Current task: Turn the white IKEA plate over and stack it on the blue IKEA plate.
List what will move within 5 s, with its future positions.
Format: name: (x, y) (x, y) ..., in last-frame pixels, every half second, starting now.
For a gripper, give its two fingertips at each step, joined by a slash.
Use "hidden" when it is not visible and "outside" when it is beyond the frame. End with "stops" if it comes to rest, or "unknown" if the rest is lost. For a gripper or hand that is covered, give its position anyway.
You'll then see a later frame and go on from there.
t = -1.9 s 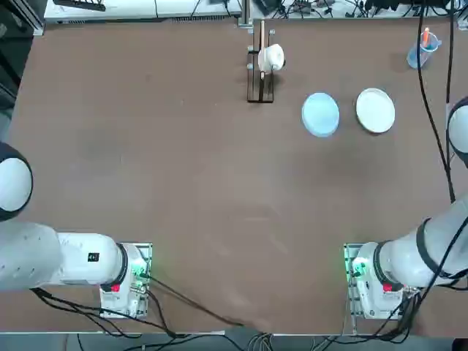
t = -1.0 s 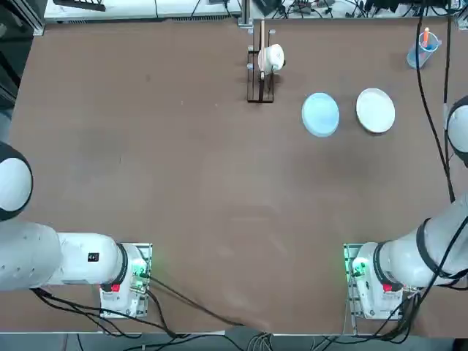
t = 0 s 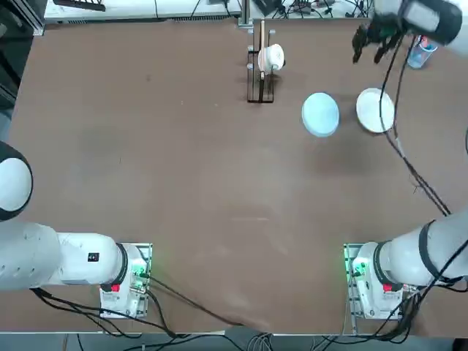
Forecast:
white plate: (375, 110) (375, 110) (375, 110) (376, 110) (377, 111) (379, 114) (379, 111) (382, 92) (363, 79) (335, 74) (317, 74)
right gripper: (355, 62)/(377, 62) (354, 104)/(373, 107) (352, 116)/(371, 118) (352, 119)/(368, 120) (354, 122)/(364, 121) (358, 119)/(364, 118) (361, 112)/(366, 110) (365, 90)/(370, 88) (350, 71)/(355, 69) (328, 59)/(333, 60) (316, 58)/(320, 60)

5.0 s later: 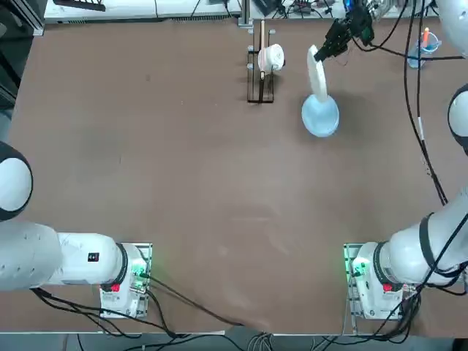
white plate: (317, 74) (305, 81) (303, 88) (301, 95) (302, 100) (306, 104) (309, 106) (314, 109) (317, 111) (320, 111) (321, 112)
right gripper: (316, 58)/(320, 60) (309, 67)/(313, 69) (310, 77)/(312, 80) (310, 88)/(312, 91) (312, 95)/(313, 98) (316, 100)/(317, 102) (321, 104)/(322, 106) (326, 109)/(327, 111) (331, 112)/(333, 114) (337, 112)/(338, 115) (342, 112)/(345, 115)

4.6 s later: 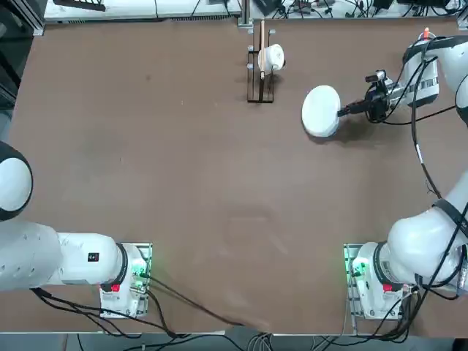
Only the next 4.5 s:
right gripper: (338, 113)/(339, 115) (344, 112)/(347, 115) (350, 110)/(355, 115) (375, 89)/(379, 92) (390, 66)/(399, 63) (388, 40)/(408, 39) (399, 29)/(425, 28) (404, 24)/(430, 22) (409, 18)/(436, 16) (411, 15)/(439, 12)

